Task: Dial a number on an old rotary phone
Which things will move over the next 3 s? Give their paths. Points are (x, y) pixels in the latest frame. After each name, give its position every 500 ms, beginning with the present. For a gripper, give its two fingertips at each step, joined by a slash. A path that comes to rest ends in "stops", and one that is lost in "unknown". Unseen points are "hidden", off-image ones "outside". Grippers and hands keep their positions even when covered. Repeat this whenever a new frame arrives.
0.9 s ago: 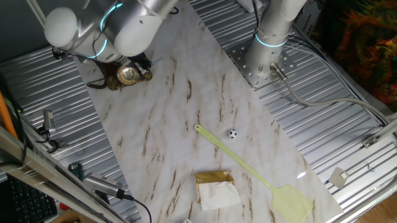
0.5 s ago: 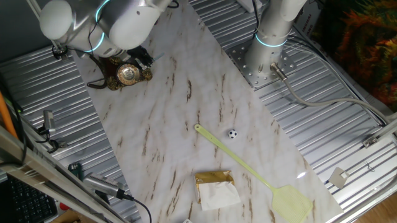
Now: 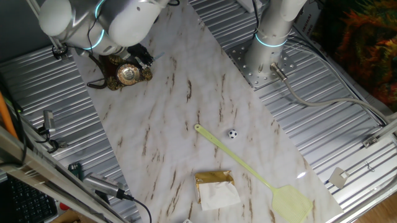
thin translucent pale blue stick: (156, 59) (156, 60) (159, 69) (162, 81) (165, 87) stops
gripper: (152, 62)/(152, 61) (154, 63)/(153, 62) (160, 73)/(159, 72) (161, 88)/(161, 86) stops

